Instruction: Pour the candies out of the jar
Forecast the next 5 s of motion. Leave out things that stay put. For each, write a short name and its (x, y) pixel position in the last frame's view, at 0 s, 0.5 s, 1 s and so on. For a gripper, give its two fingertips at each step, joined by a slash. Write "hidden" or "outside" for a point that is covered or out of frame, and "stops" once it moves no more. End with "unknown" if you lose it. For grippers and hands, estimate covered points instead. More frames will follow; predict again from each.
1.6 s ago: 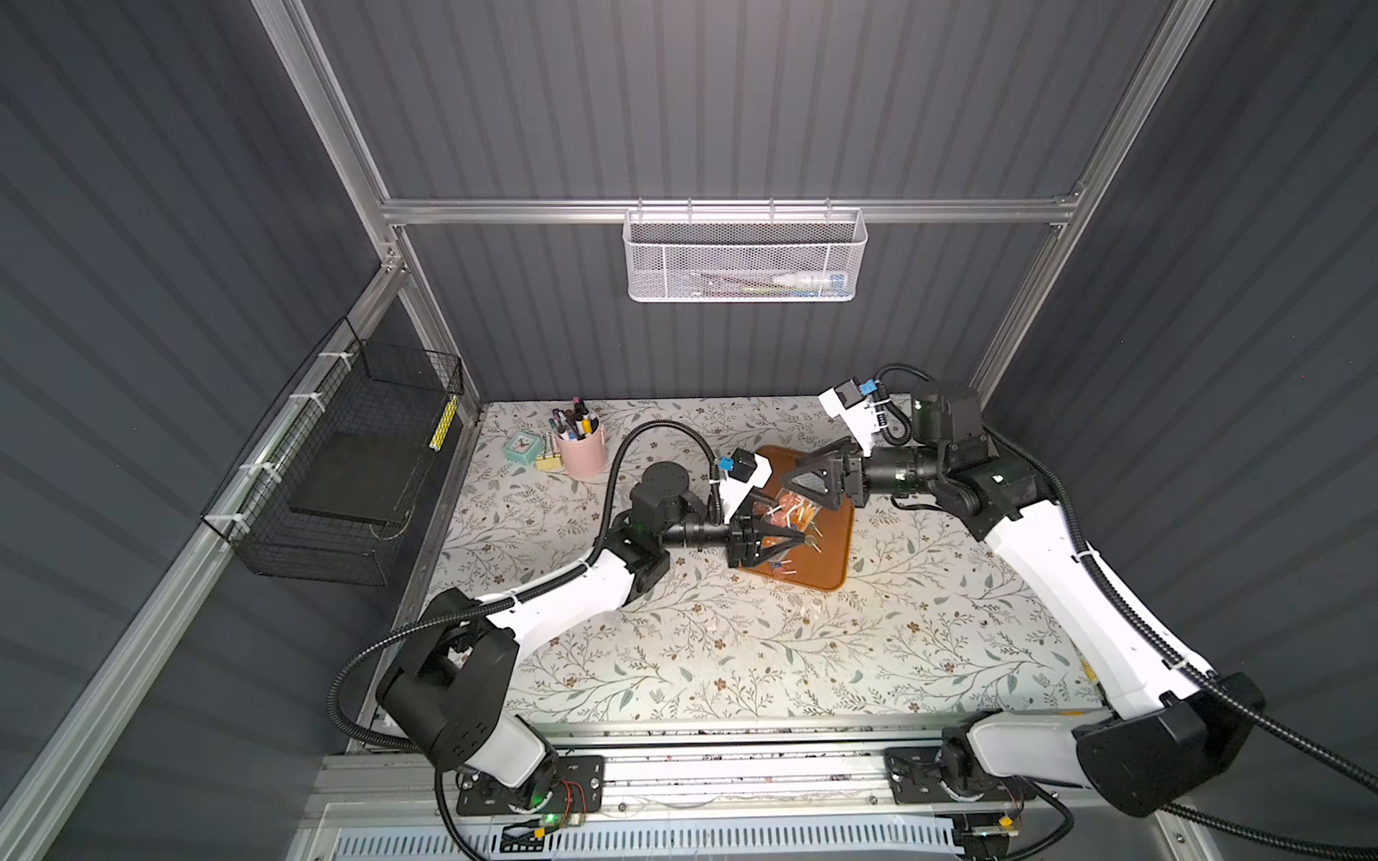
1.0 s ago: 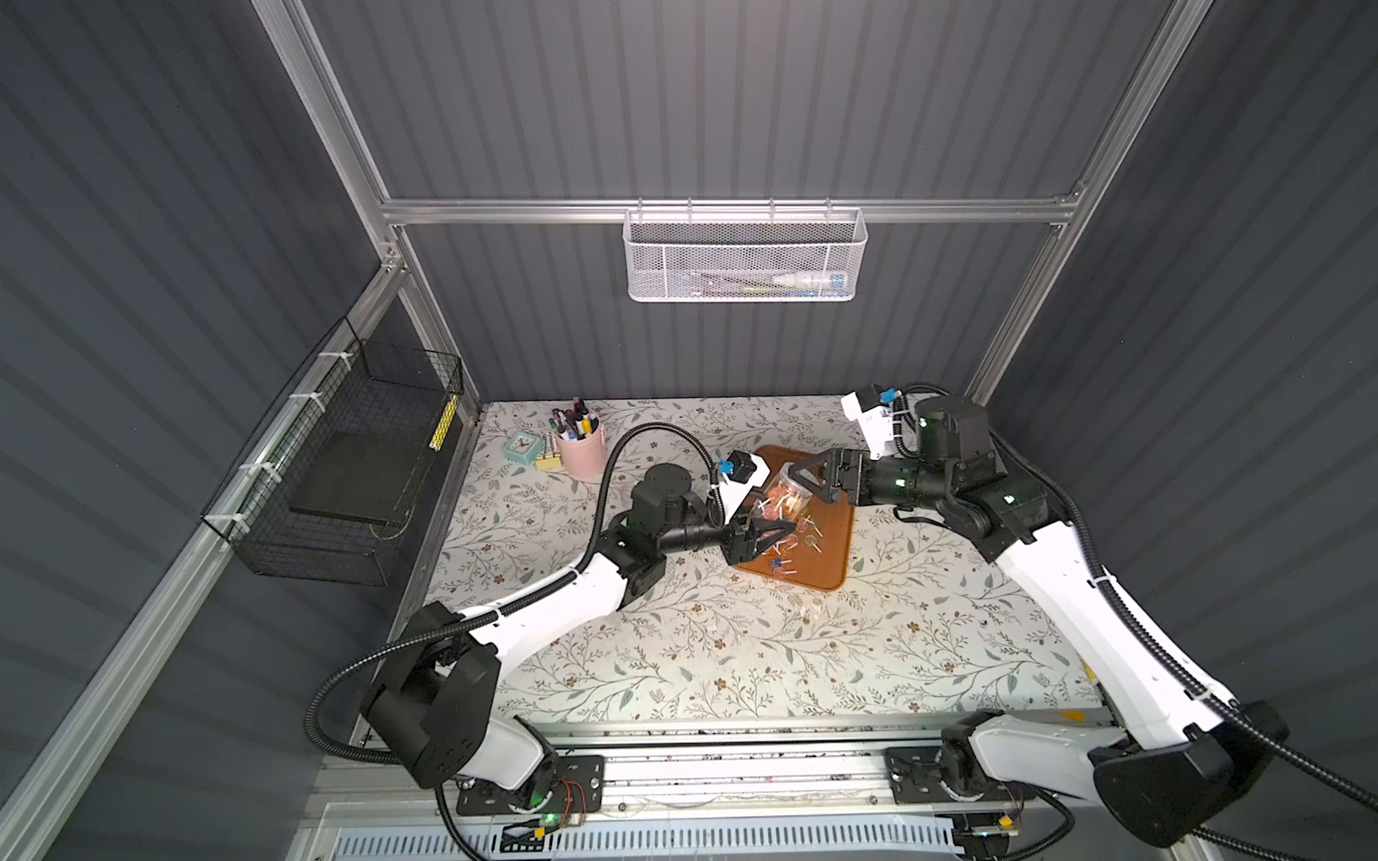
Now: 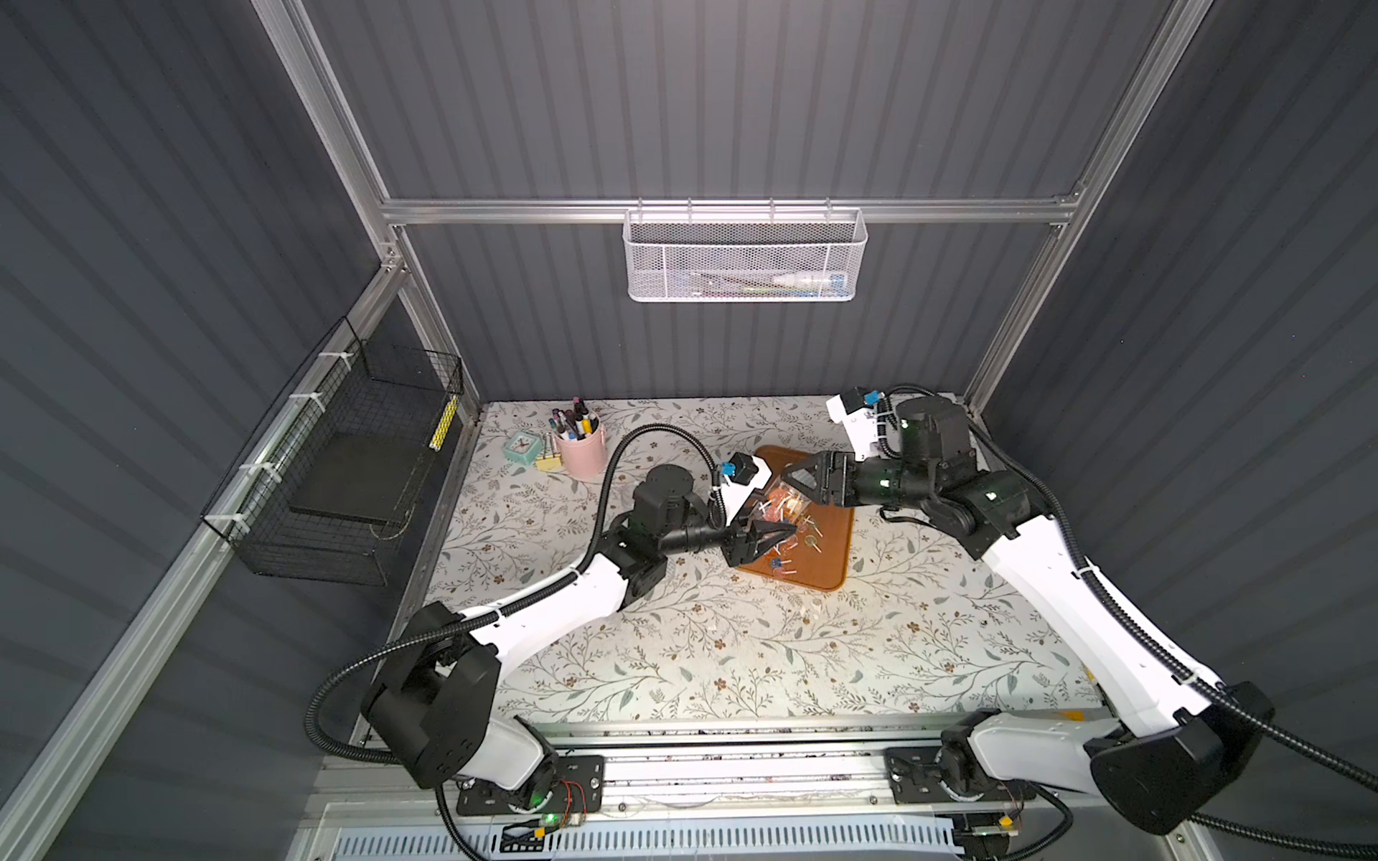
clear plastic jar: (782, 506) (787, 506) (790, 508) (795, 510) (801, 510) (786, 506) (717, 480) (657, 456) (657, 456) (657, 456) (698, 456)
clear round jar lid: (797, 482) (802, 480) (807, 480) (812, 482) (816, 471) (823, 463) (757, 541) (691, 601) (687, 618) stops
colorful lollipop candies: (779, 510) (785, 510) (788, 512) (792, 514) (797, 517) (784, 512) (716, 484) (657, 458) (657, 458) (657, 458) (698, 458)
robot's left gripper: (781, 503)/(795, 527) (789, 507)/(798, 531) (796, 505)/(803, 531) (801, 509)/(805, 535) (802, 515)/(807, 540) (781, 508)/(792, 530) (698, 468)/(721, 485) (650, 459)/(676, 470) (648, 460)/(674, 470) (649, 461)/(675, 471) (692, 461)/(715, 474)
robot's right gripper: (783, 473)/(803, 473) (783, 477)/(795, 468) (791, 474)/(799, 463) (797, 480)/(804, 466) (801, 475)/(812, 458) (807, 465)/(825, 452) (748, 553)/(766, 542) (674, 595)/(695, 576) (670, 620)/(689, 596) (673, 624)/(697, 594) (767, 520)/(813, 504)

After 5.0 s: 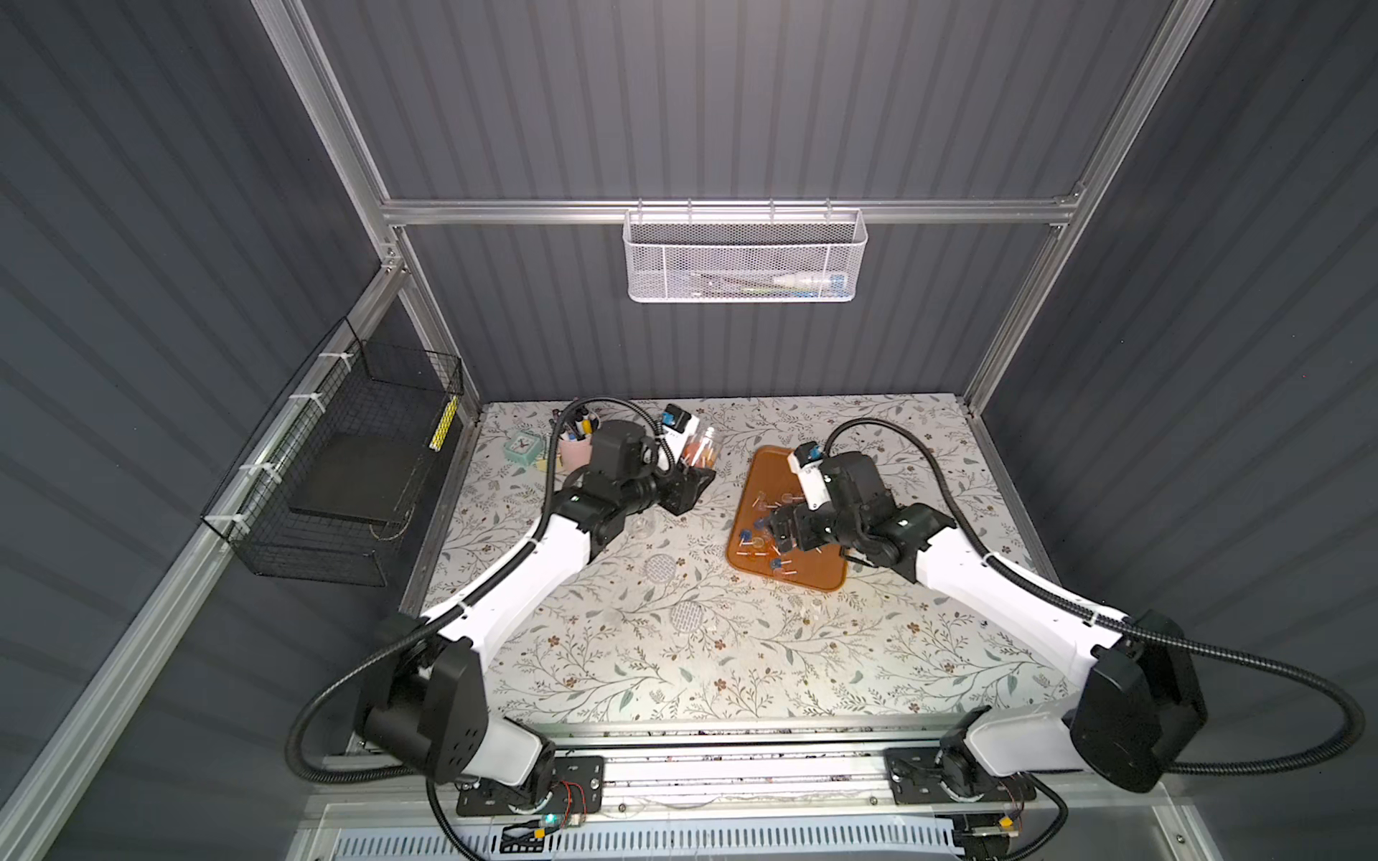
clear plastic jar: (698, 456) (756, 467) (775, 478) (785, 498) (793, 502) (801, 506) (805, 511) (805, 519) stops
colorful lollipop candies: (698, 458) (751, 471) (772, 483) (785, 505) (791, 510) (797, 516) (801, 521) (800, 526) stops
robot's left gripper: (692, 461)/(715, 474) (739, 475)/(756, 491) (749, 488)/(763, 506) (745, 494)/(751, 519) (738, 482)/(737, 508) (765, 459)/(759, 485) (773, 463)/(765, 488) (771, 485)/(762, 509) (775, 499)/(760, 520) (776, 498)/(760, 519) (782, 488)/(765, 509)
robot's right gripper: (767, 520)/(813, 504) (835, 504)/(885, 504) (847, 500)/(897, 504) (846, 507)/(895, 513) (843, 508)/(890, 515) (845, 507)/(892, 514) (853, 503)/(901, 511) stops

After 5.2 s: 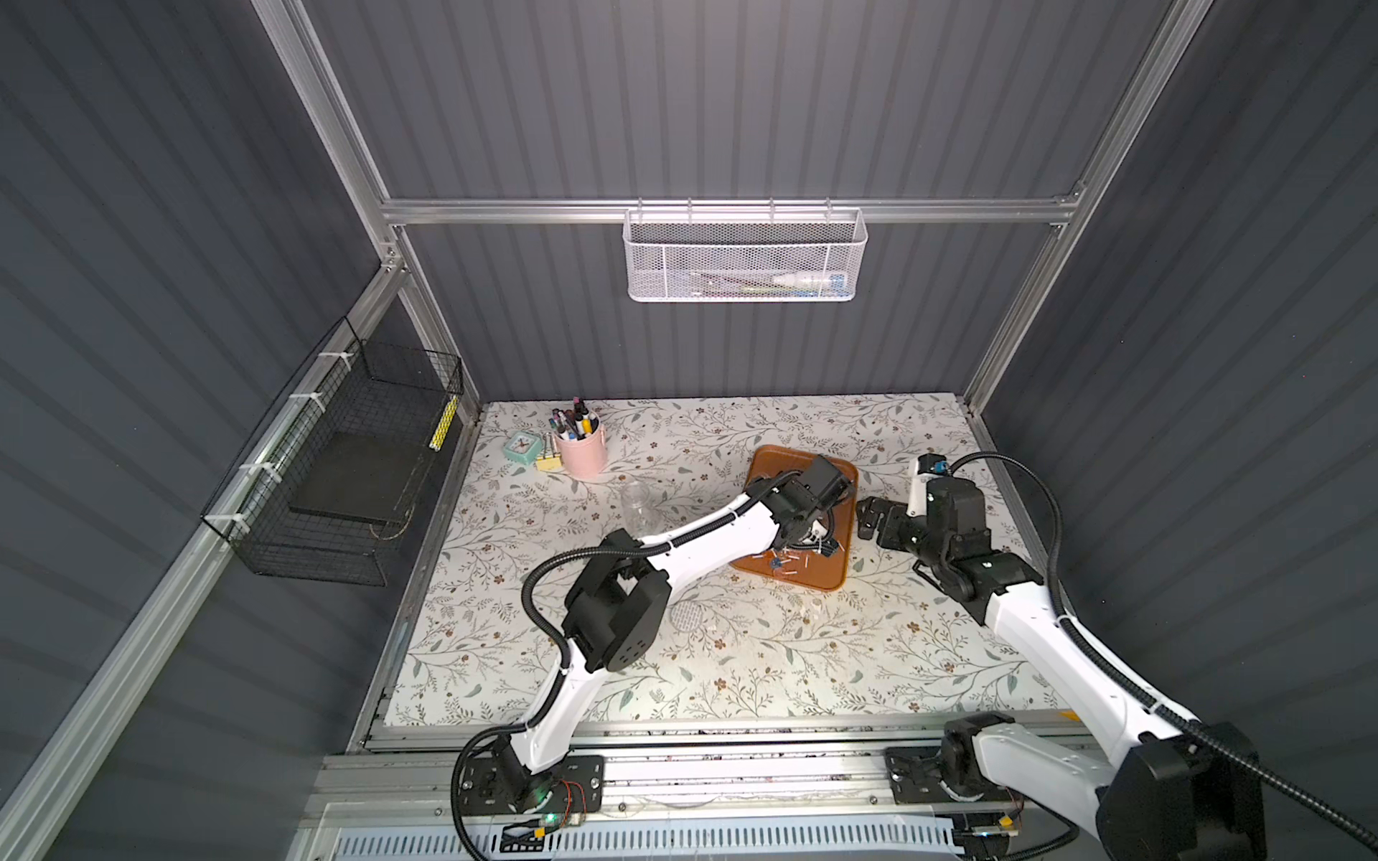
clear plastic jar: (805, 523) (808, 527) (807, 524) (795, 506) (779, 481) (762, 456) (761, 463) (759, 470) (757, 476) stops
robot's left gripper: (782, 487)/(764, 508) (787, 490)/(767, 509) (787, 485)/(768, 502) (785, 487)/(763, 502) (786, 474)/(765, 490) (778, 447)/(759, 466) (759, 424)/(765, 452) (738, 444)/(756, 468) (744, 478)/(760, 501) (743, 469)/(760, 492) (735, 462)/(767, 503)
robot's right gripper: (860, 505)/(909, 514) (861, 508)/(911, 516) (865, 506)/(915, 516) (866, 507)/(915, 516) (865, 507)/(915, 516) (865, 507)/(915, 516) (858, 491)/(905, 499) (814, 472)/(836, 471) (761, 452)/(777, 451) (747, 456)/(761, 456) (748, 457)/(759, 456)

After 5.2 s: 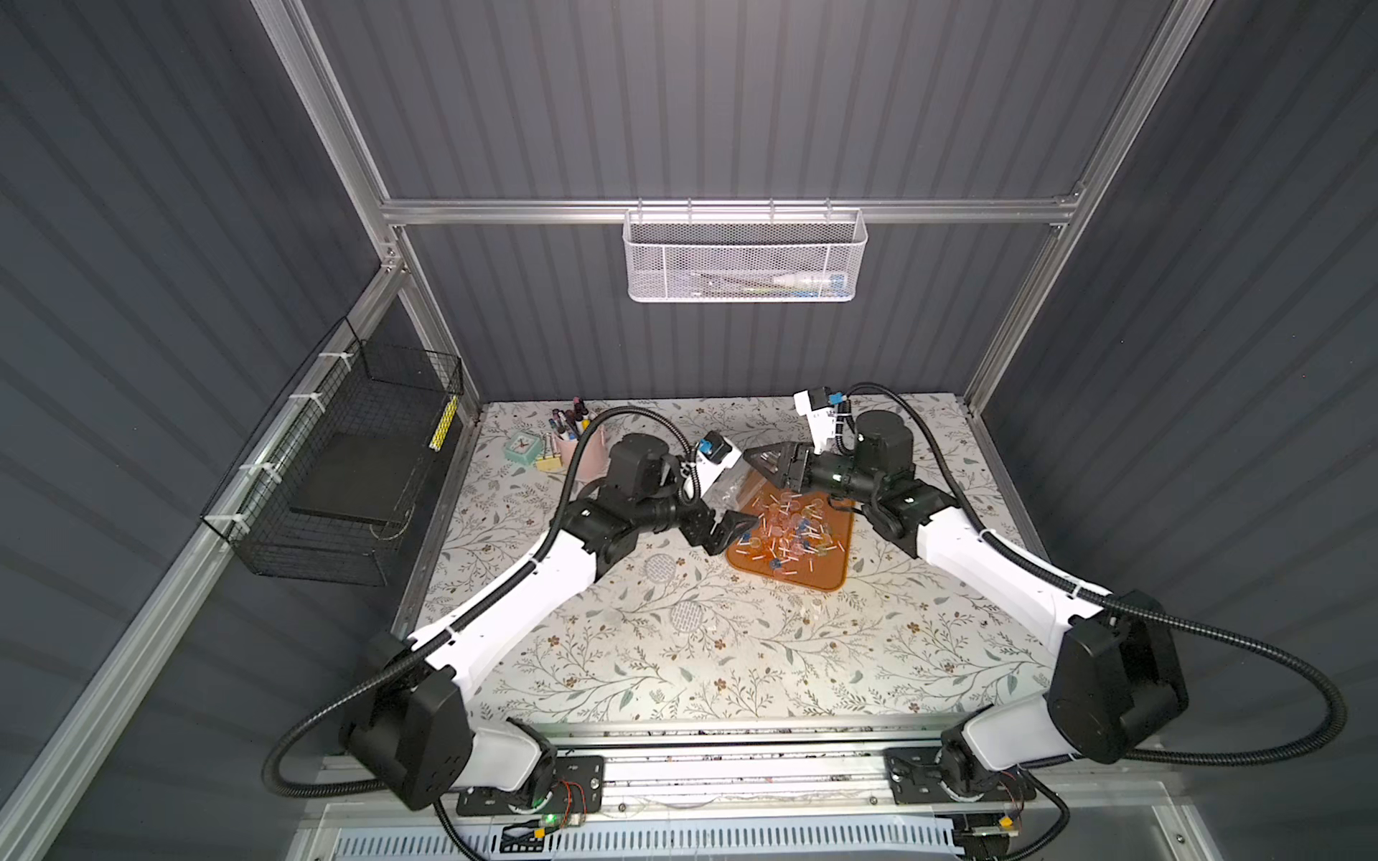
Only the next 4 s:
clear plastic jar: (751, 482) (698, 502) (680, 504) stops
robot's left gripper: (718, 477)/(752, 517) (612, 464)/(661, 478) (601, 460)/(651, 469) (600, 460)/(649, 468) (565, 469)/(619, 470) (519, 534)/(574, 526) (527, 540)/(578, 541) (534, 521)/(586, 521) (541, 523)/(590, 522)
robot's right gripper: (745, 455)/(759, 453) (680, 501)/(702, 493) (663, 501)/(687, 489) (659, 499)/(692, 483) (701, 455)/(746, 441) (898, 489)/(952, 497) (899, 508)/(950, 514) stops

